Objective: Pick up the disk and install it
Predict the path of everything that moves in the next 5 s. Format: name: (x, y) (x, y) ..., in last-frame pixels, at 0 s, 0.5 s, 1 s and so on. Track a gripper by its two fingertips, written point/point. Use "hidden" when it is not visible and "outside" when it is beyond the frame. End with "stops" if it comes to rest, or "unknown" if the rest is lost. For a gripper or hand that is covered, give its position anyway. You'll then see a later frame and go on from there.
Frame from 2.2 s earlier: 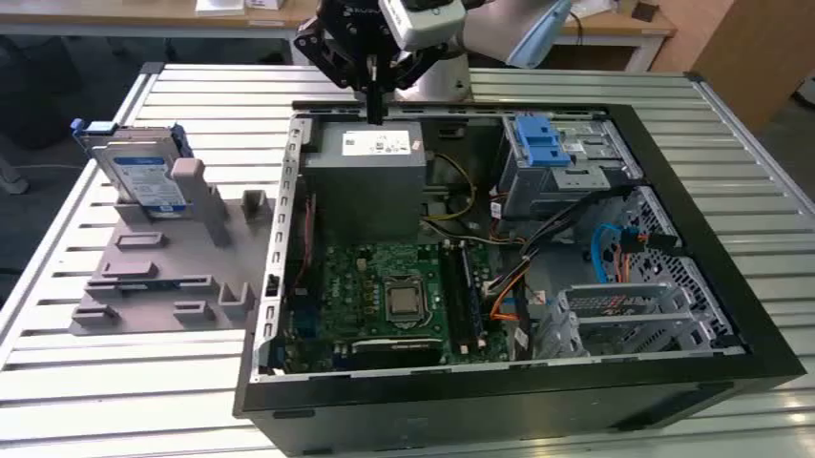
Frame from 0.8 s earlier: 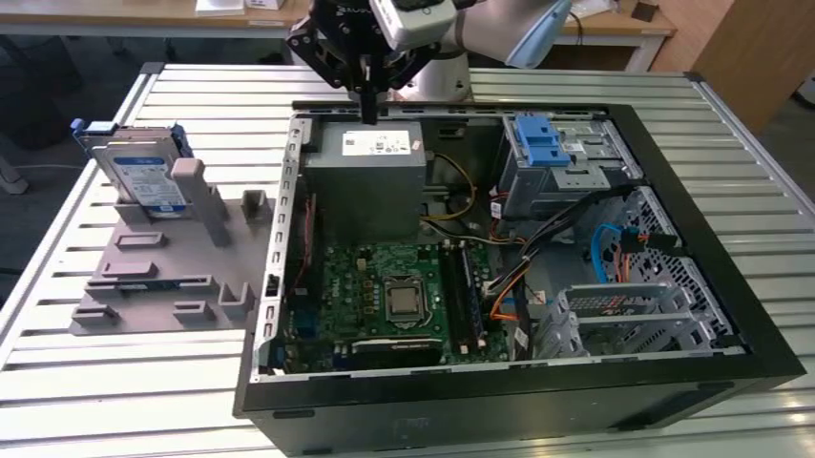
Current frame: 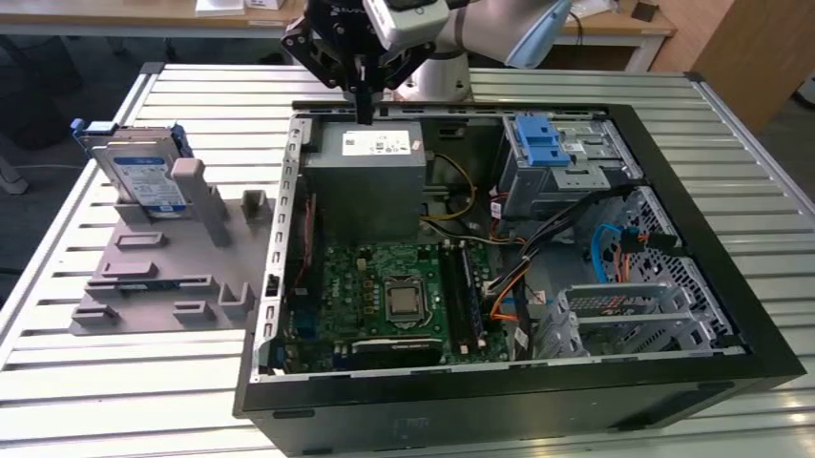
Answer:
gripper: (369, 122)/(368, 122) (365, 123)/(365, 123) (362, 123)/(361, 123) (359, 123)/(359, 123) (357, 123)/(357, 123) (355, 123)/(354, 123) (351, 121)/(350, 121) (346, 120)/(346, 120) (341, 119)/(341, 119) (335, 118)/(334, 118) (329, 116)/(329, 116)

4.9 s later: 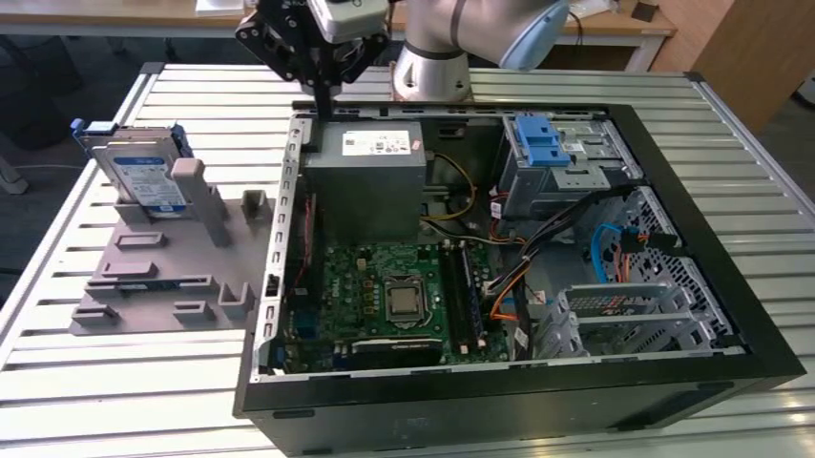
gripper: (330, 117)/(330, 117) (325, 115)/(324, 115) (321, 115)/(320, 115) (318, 114)/(317, 114) (316, 113)/(315, 113) (312, 113)/(311, 113) (308, 113)/(307, 113) (305, 113)/(304, 113) (301, 112)/(301, 112) stops

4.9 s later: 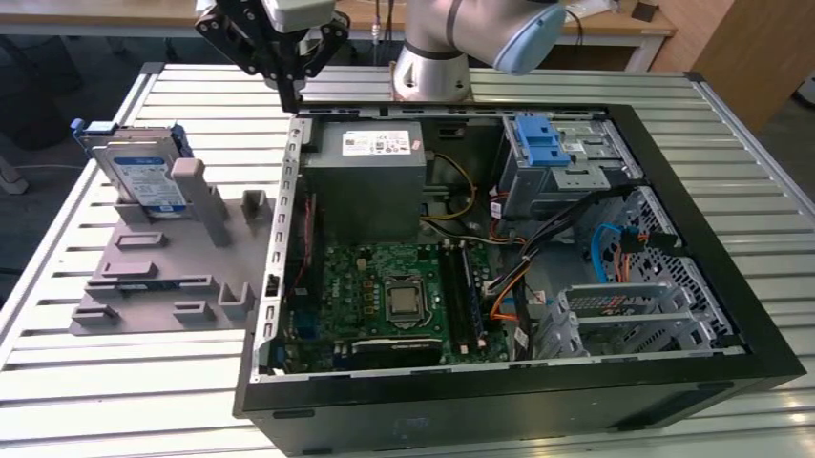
gripper: (296, 112)/(296, 112) (294, 112)/(293, 112) (291, 112)/(291, 112) (289, 111)/(288, 111) (287, 111)/(286, 111) (284, 111)/(283, 111) (281, 111)/(281, 111) (279, 111)/(278, 111) (277, 111)/(276, 111) stops

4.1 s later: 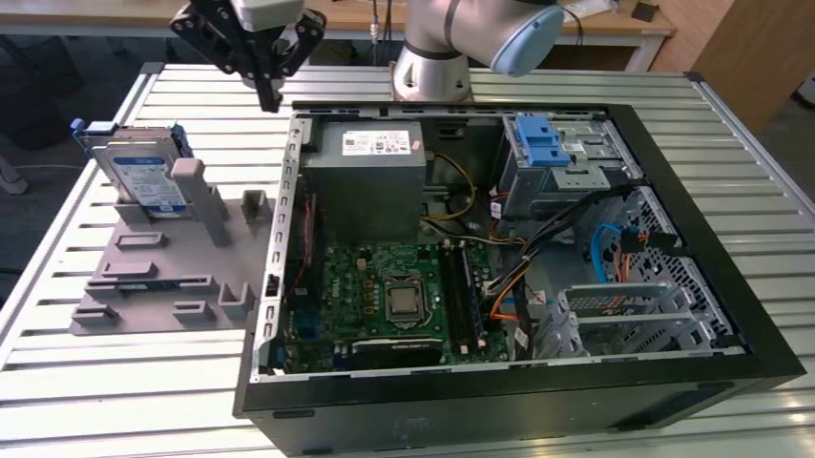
gripper: (276, 111)/(275, 111) (273, 111)/(273, 111) (271, 111)/(270, 111) (269, 111)/(268, 111) (266, 111)/(266, 111) (264, 111)/(263, 111) (261, 110)/(261, 110) (259, 110)/(258, 110) (256, 110)/(255, 110) stops

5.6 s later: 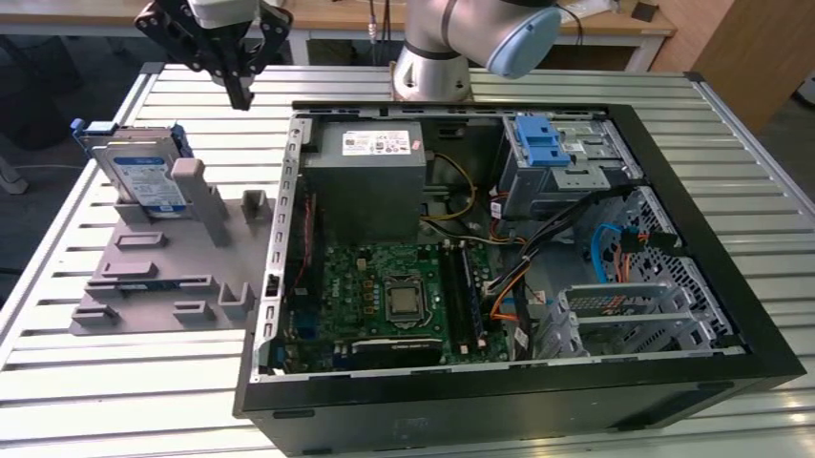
gripper: (247, 109)/(247, 109) (245, 109)/(244, 109) (242, 109)/(241, 109) (239, 109)/(239, 109) (237, 109)/(236, 109) (234, 108)/(233, 108) (231, 108)/(230, 108) (228, 108)/(228, 108) (226, 108)/(225, 108) stops

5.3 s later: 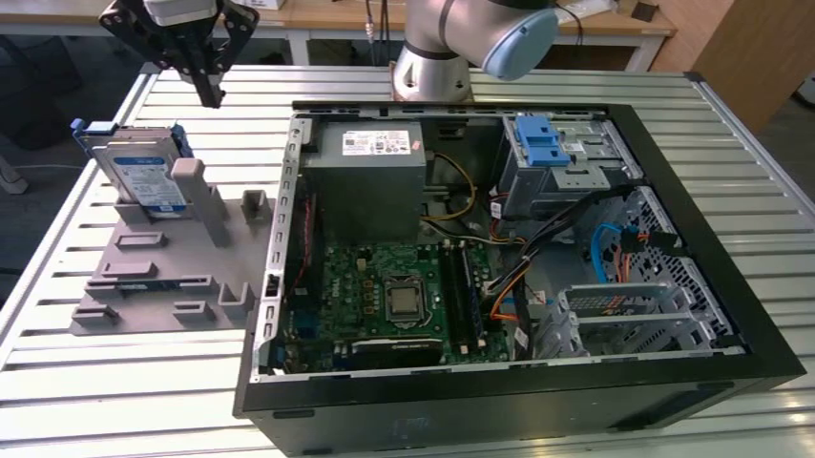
gripper: (218, 107)/(218, 107) (214, 107)/(214, 107) (211, 107)/(210, 107) (207, 106)/(207, 106) (203, 106)/(203, 106) (193, 104)/(192, 104) (190, 104)/(189, 104) (171, 101)/(171, 101) (165, 100)/(165, 100) (160, 99)/(160, 99) (156, 99)/(156, 99)

